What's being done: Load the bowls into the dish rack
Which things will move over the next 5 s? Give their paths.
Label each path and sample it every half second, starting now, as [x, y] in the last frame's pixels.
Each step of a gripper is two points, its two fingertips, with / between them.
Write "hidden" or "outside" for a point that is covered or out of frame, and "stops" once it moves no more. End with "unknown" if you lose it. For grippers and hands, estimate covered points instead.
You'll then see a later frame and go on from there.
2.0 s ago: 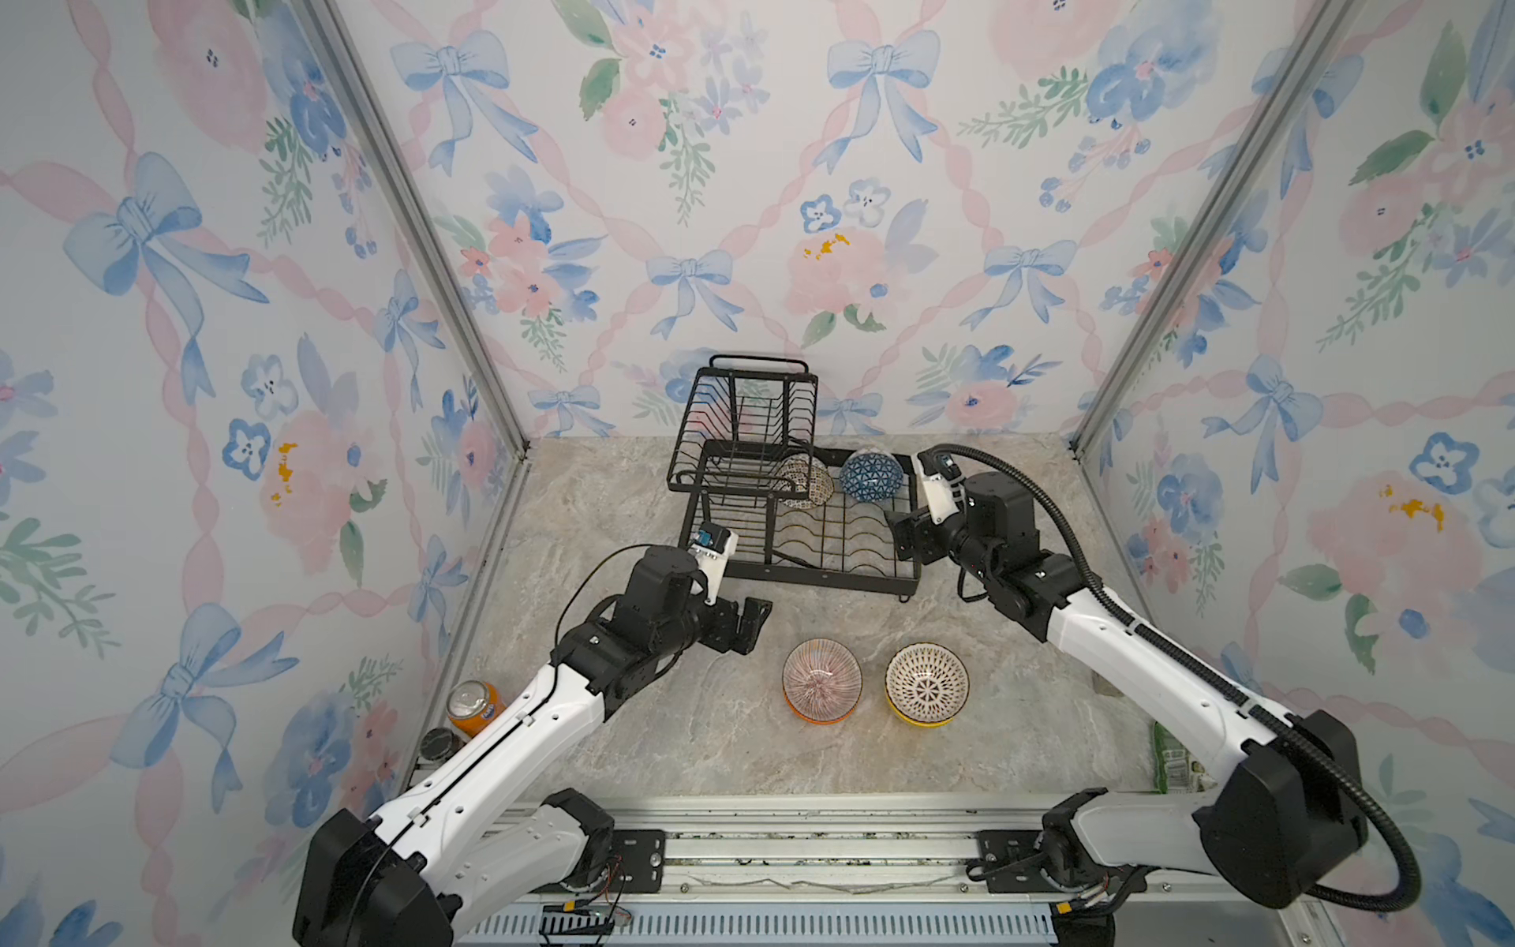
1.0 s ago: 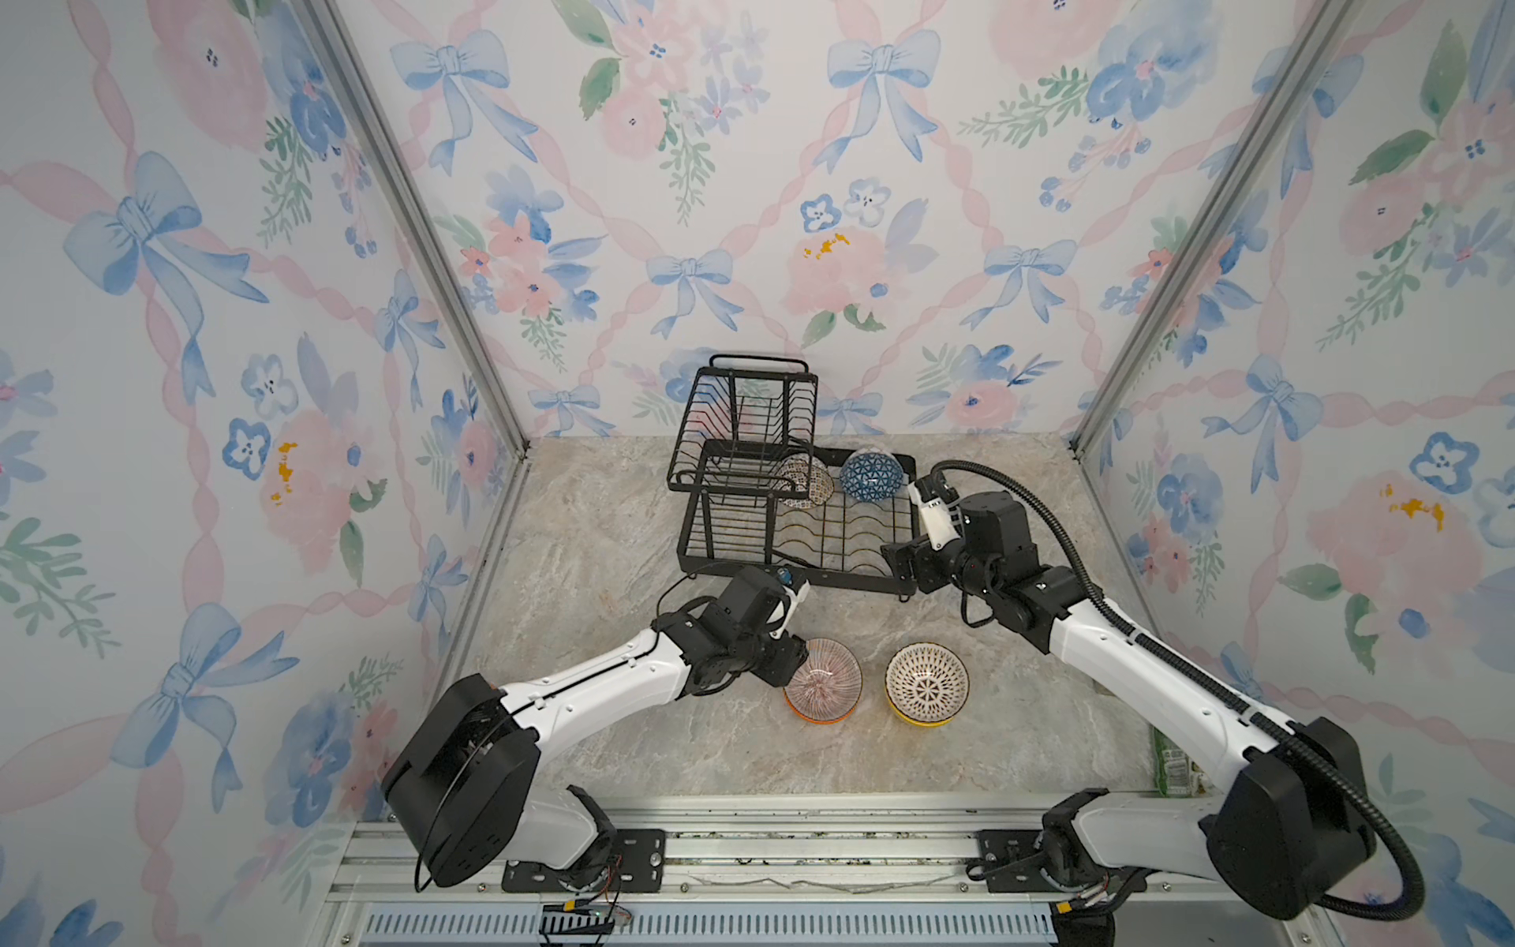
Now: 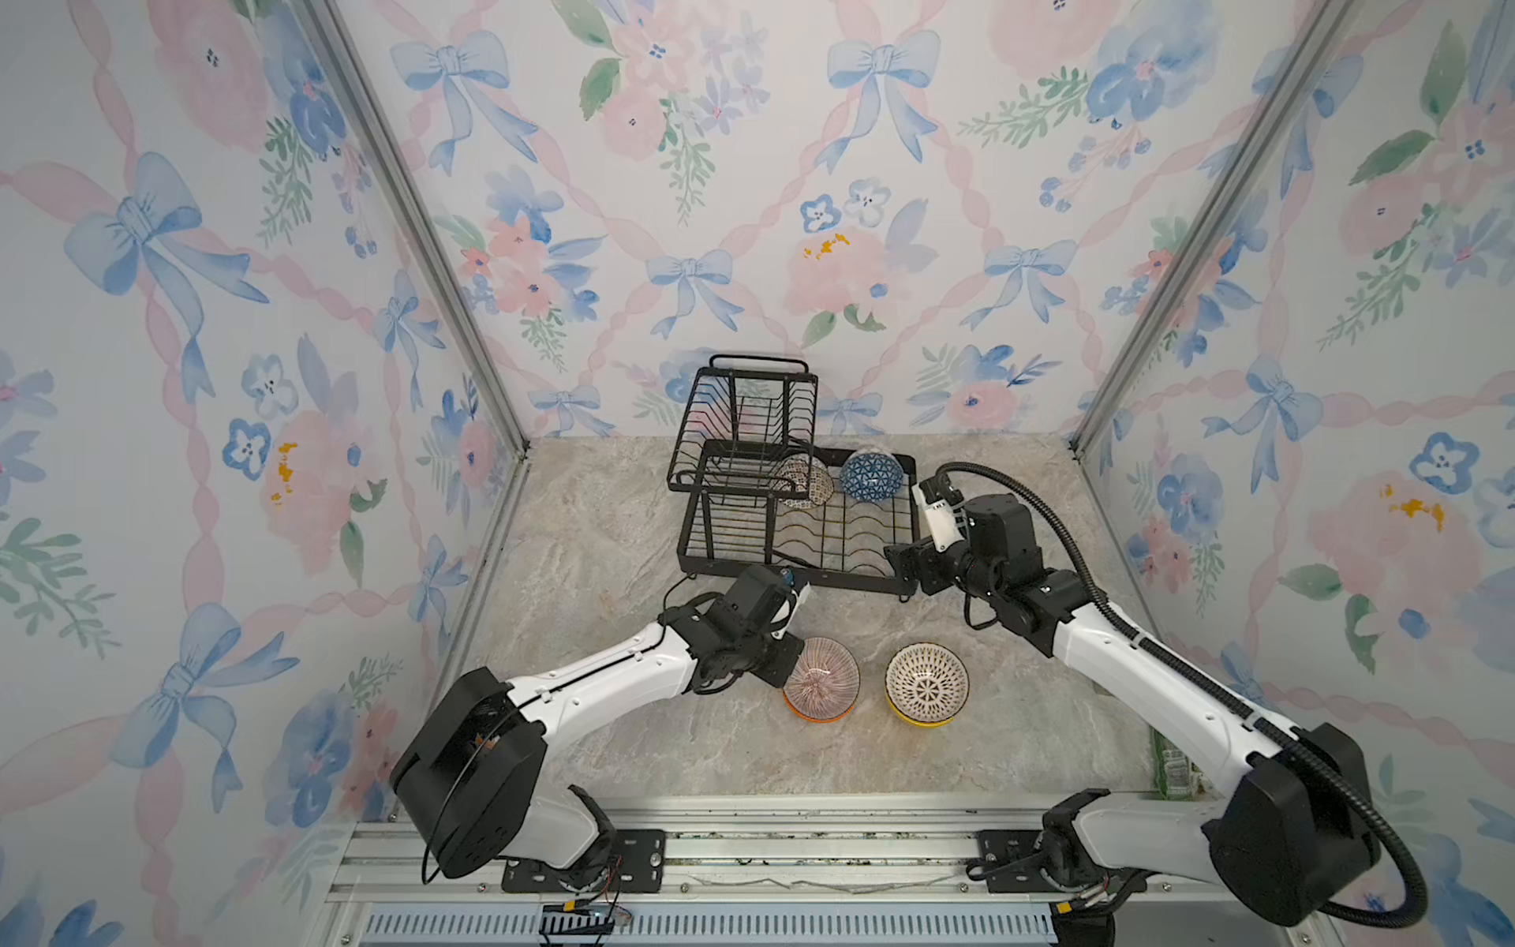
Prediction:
pink patterned bowl: [819, 677] [817, 677] [817, 677] [817, 685] [818, 680] [821, 660] [819, 639] [821, 602] [829, 568] [836, 562] [844, 555]
robot's left gripper: [789, 653]/[791, 654] [787, 645]/[798, 651] [784, 654]/[800, 662] [790, 665]/[793, 666] [789, 663]/[791, 664] [790, 640]/[791, 641] [784, 623]/[786, 624] [781, 585]/[783, 586] [792, 553]/[794, 553] [802, 542]/[804, 543] [805, 539]/[807, 539]
robot's right gripper: [887, 550]/[940, 527] [886, 551]/[939, 528] [887, 551]/[940, 528] [887, 553]/[940, 530] [890, 550]/[943, 527] [892, 548]/[946, 526] [890, 541]/[943, 520] [887, 545]/[939, 523] [865, 550]/[915, 527] [846, 550]/[889, 535] [853, 546]/[868, 542]

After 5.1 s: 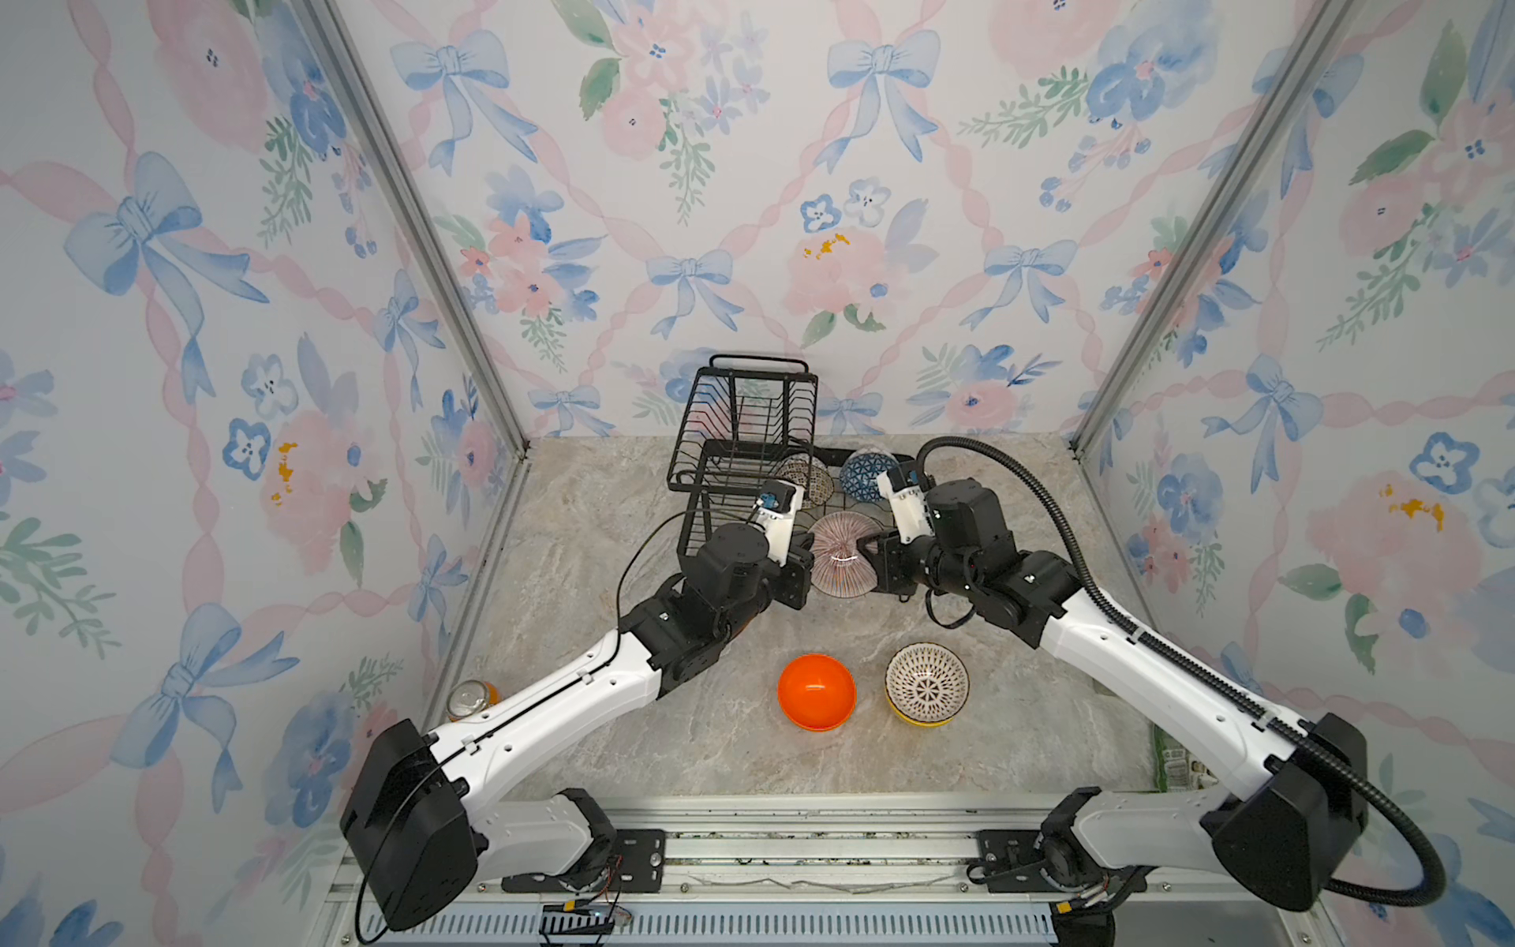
pink patterned bowl: [845, 554] [847, 559] [851, 558] [839, 539] [822, 528] [805, 518] [801, 508] stops
robot's left gripper: [808, 537]/[810, 537] [801, 541]/[828, 554] [723, 535]/[783, 558] [711, 551]/[770, 573] [710, 554]/[767, 576] [706, 558]/[764, 579] [704, 561]/[762, 582] stops
robot's right gripper: [858, 544]/[866, 542] [862, 544]/[869, 541] [875, 527]/[881, 522] [863, 508]/[867, 502] [855, 511]/[858, 506] [840, 496]/[843, 491] [833, 489]/[836, 484] [825, 481]/[828, 477] [813, 482]/[816, 477] [807, 492]/[811, 487] [807, 494]/[811, 489]

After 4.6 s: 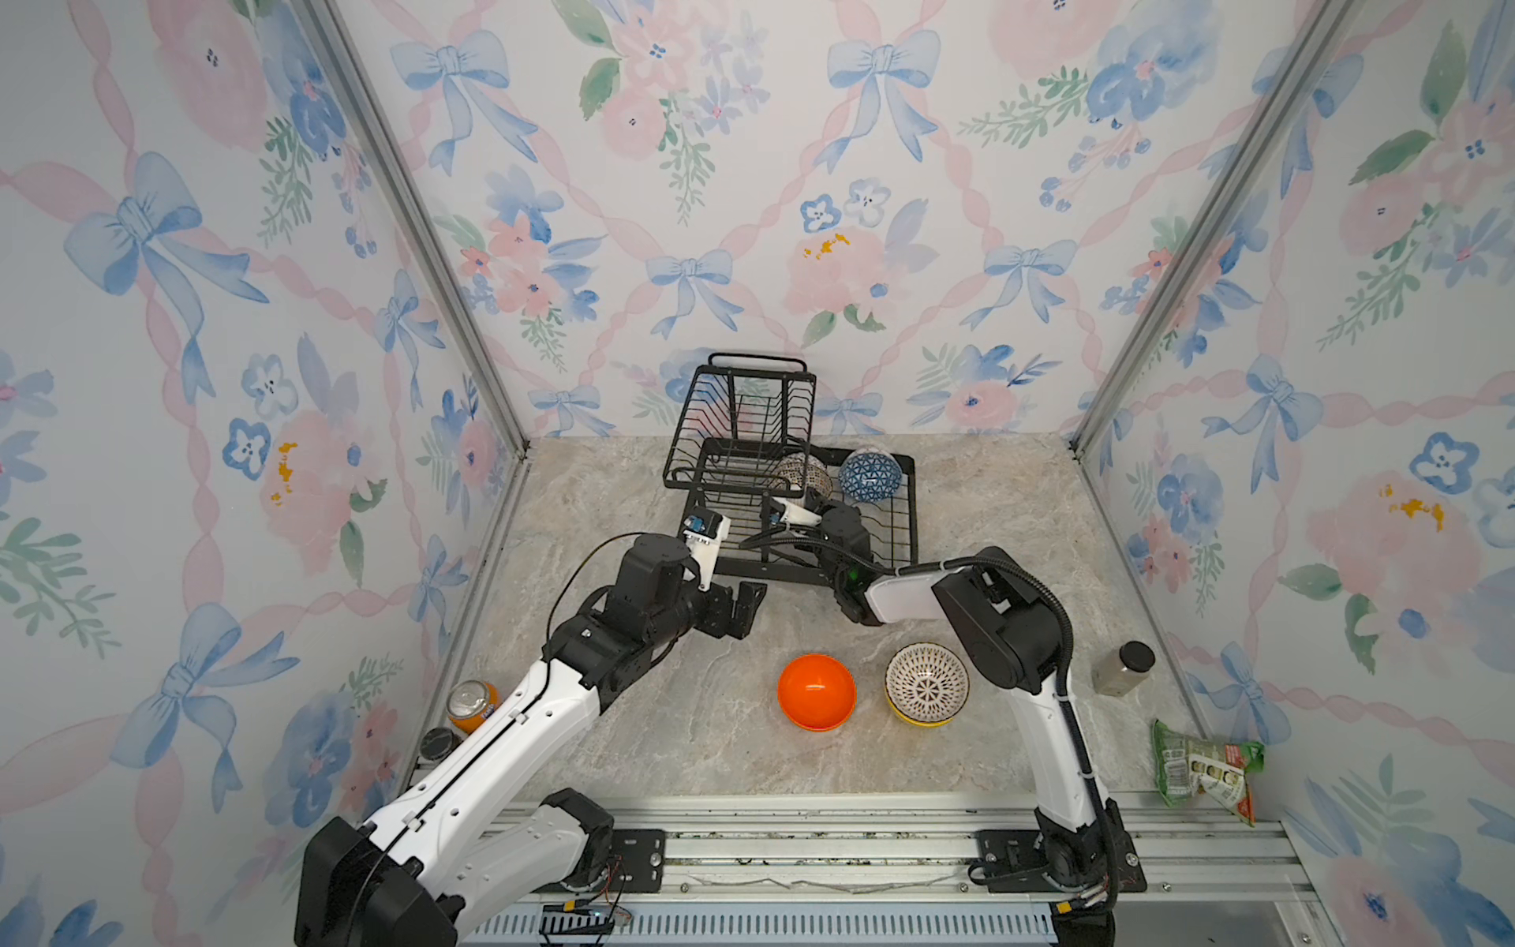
robot's left gripper: [708, 569]/[764, 590] [706, 573]/[762, 594] [704, 576]/[761, 598] [703, 581]/[759, 602] [708, 607]/[763, 621] [726, 647]/[781, 661] [737, 692]/[791, 704] [752, 699]/[806, 708] [774, 685]/[815, 691] [786, 688]/[803, 690] [792, 686]/[796, 687]
robot's right gripper: [807, 493]/[811, 488] [808, 495]/[813, 488] [812, 497]/[826, 479] [836, 527]/[871, 486] [859, 533]/[908, 494] [871, 562]/[926, 522] [877, 578]/[932, 539] [897, 569]/[953, 541] stops

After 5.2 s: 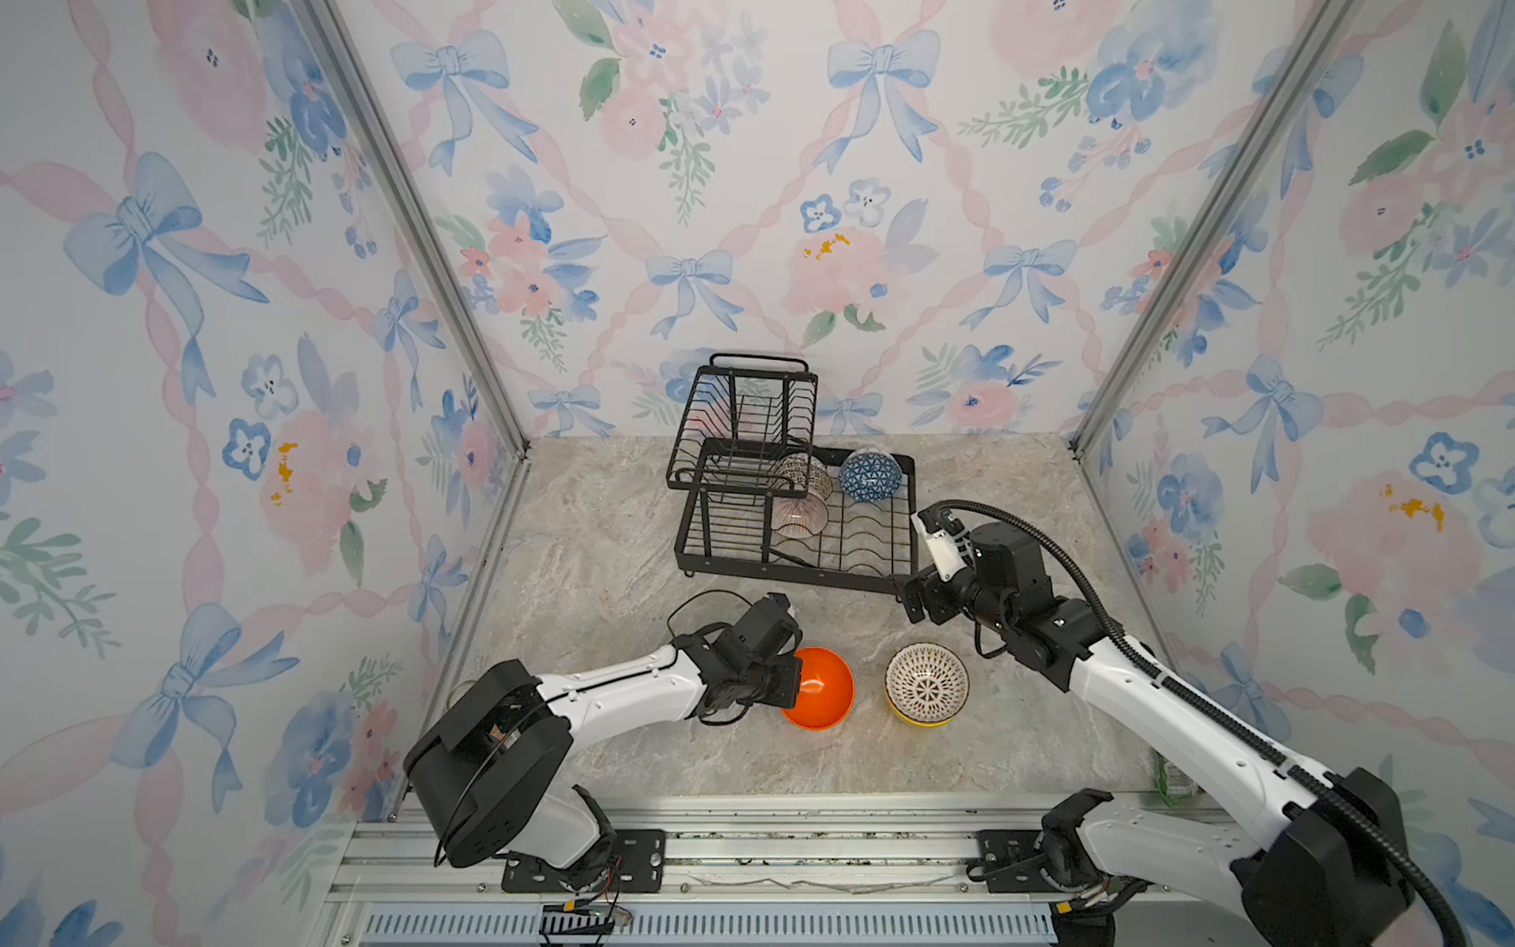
orange bowl: [814, 687] [821, 649] [828, 600] [829, 568] [842, 570] [846, 568] [855, 571] [859, 568] [873, 534] [888, 500] [863, 484]
robot's left gripper: [789, 682]/[792, 683] [797, 637]/[801, 639] [801, 585]/[805, 586] [798, 552]/[802, 553] [814, 554]/[819, 555] [816, 551]/[821, 553] [829, 553]/[834, 554] [831, 558]/[836, 559] [777, 544]/[839, 563] [725, 562]/[786, 576] [716, 559]/[776, 573]
robot's right gripper: [892, 578]/[945, 548] [894, 566]/[949, 538] [868, 554]/[919, 526] [848, 559]/[900, 532] [848, 554]/[897, 536] [850, 556]/[891, 543] [854, 556]/[880, 547] [864, 558]/[874, 554] [883, 541]/[894, 537] [906, 482]/[917, 477] [881, 459]/[890, 452]

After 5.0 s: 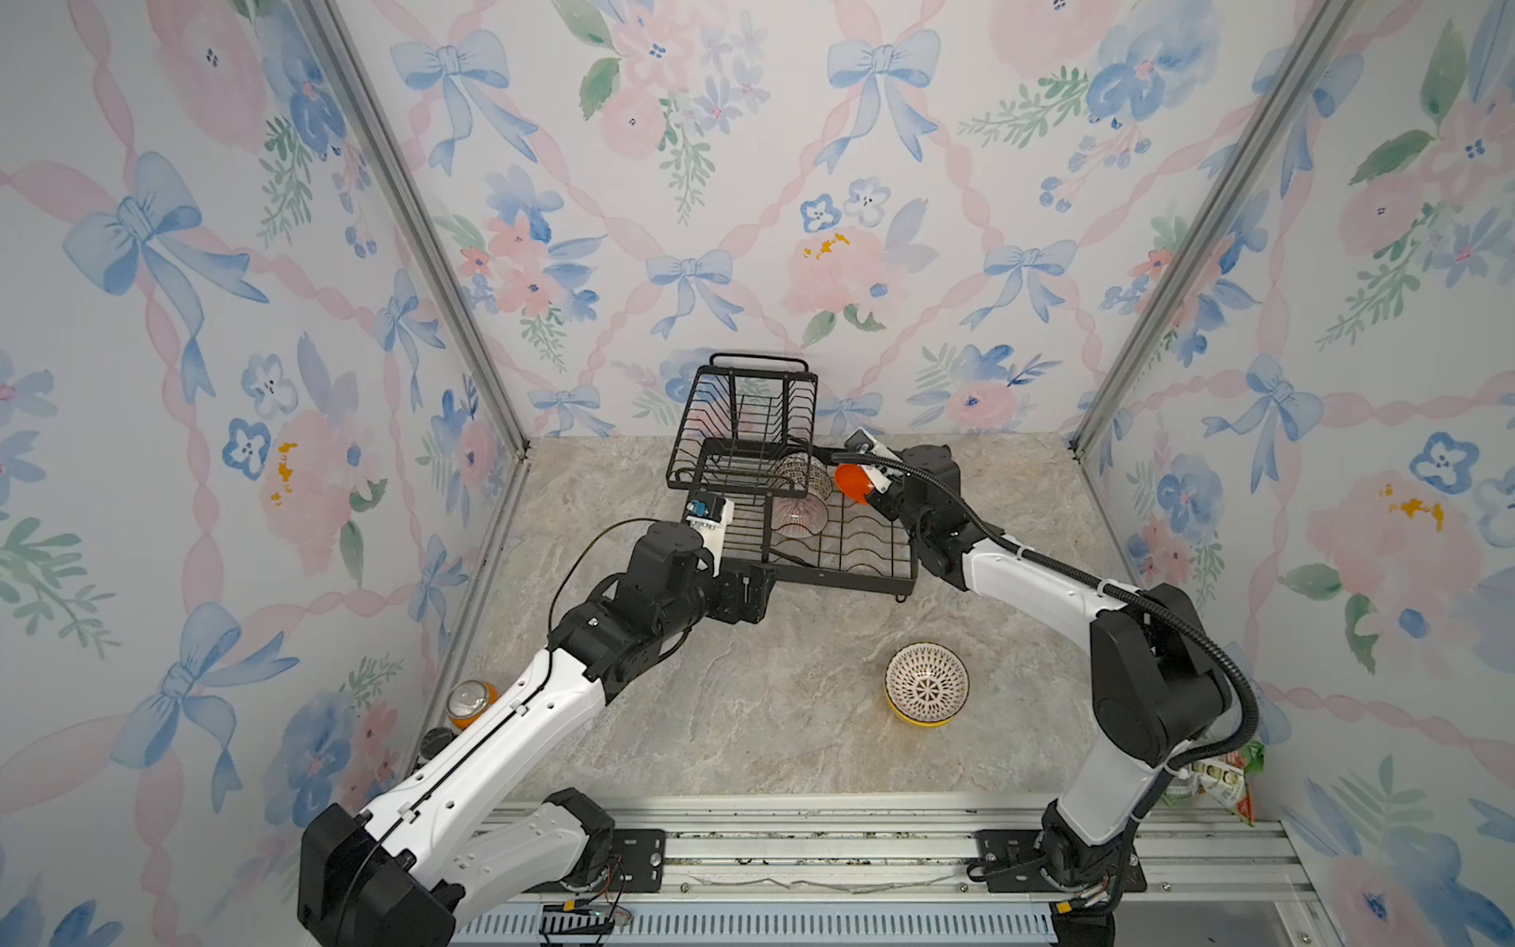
robot's left gripper: [716, 559]/[775, 573] [704, 555]/[761, 568] [703, 558]/[758, 571] [705, 561]/[760, 575] [705, 561]/[759, 575] [704, 559]/[758, 573] [701, 563]/[756, 577] [703, 564]/[757, 578] [739, 602]/[793, 627] [790, 637]/[846, 667] [862, 645]/[910, 677]
robot's right gripper: [882, 458]/[890, 451] [883, 473]/[890, 465] [884, 483]/[889, 476] [881, 480]/[885, 473] [874, 480]/[878, 473] [874, 486]/[877, 478] [873, 496]/[890, 466] [882, 494]/[921, 450] [891, 558]/[944, 517] [926, 591]/[988, 562] [946, 594]/[1009, 577]

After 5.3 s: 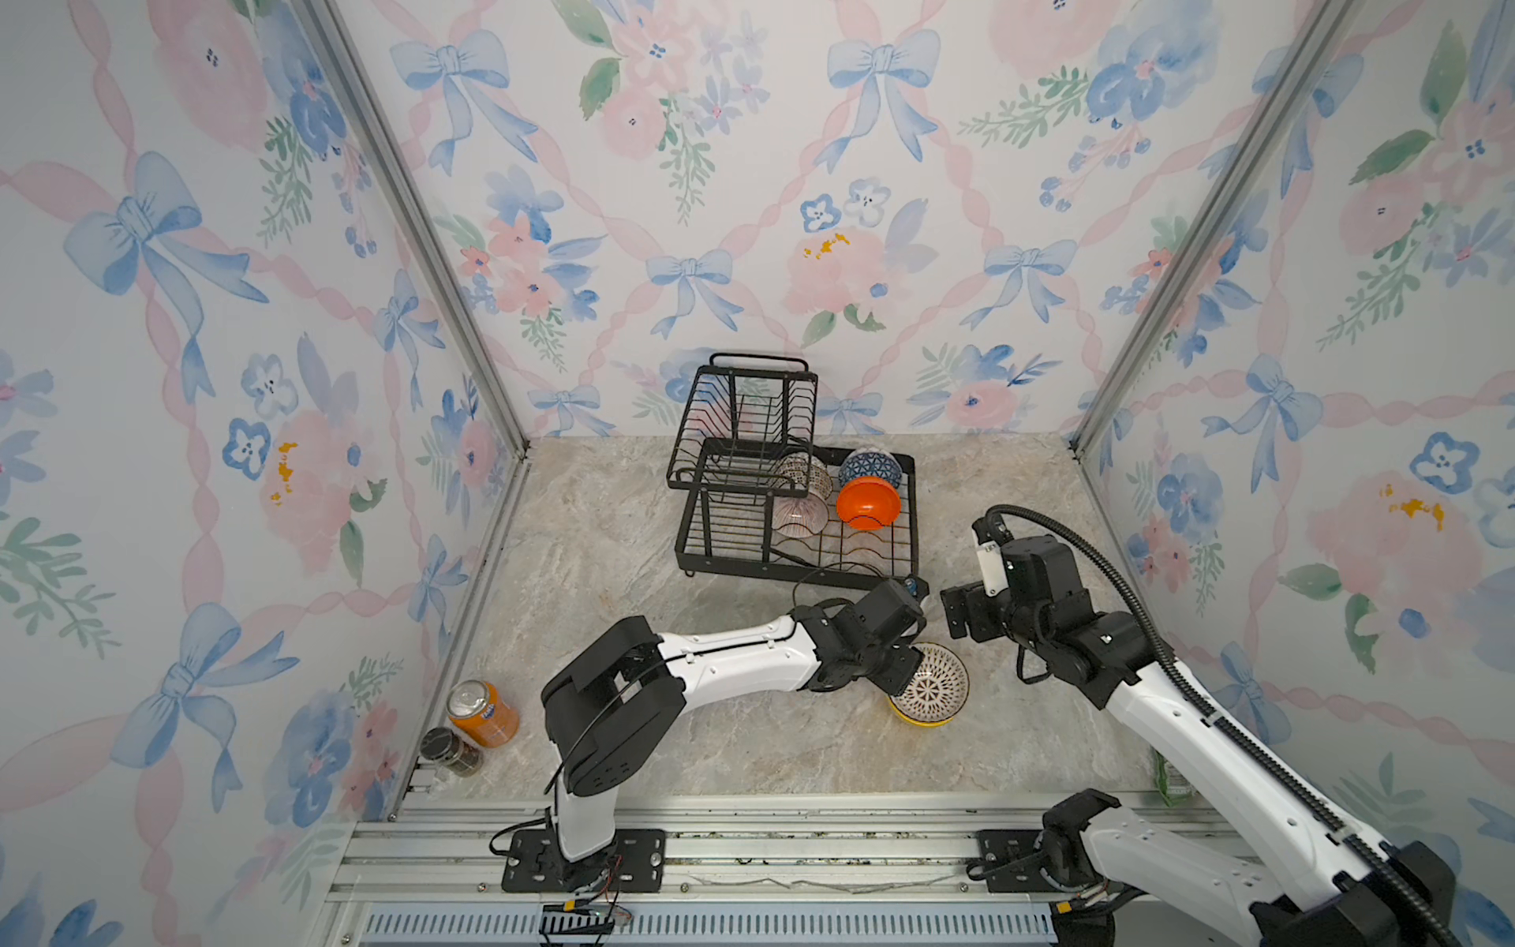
white lattice-patterned bowl: [928, 682] [928, 682] [928, 682] [928, 682] [925, 683] [914, 684] [898, 683] [885, 682] stops
yellow bowl: [926, 691] [926, 691] [926, 691] [926, 691] [922, 692] [912, 693] [896, 691] [883, 691] stops
robot's left gripper: [885, 646]/[917, 669] [898, 656]/[909, 665] [898, 650]/[903, 654] [897, 651]/[906, 659] [897, 661]/[900, 663] [886, 659]/[888, 661] [866, 661]/[869, 663] [846, 655]/[863, 665] stops

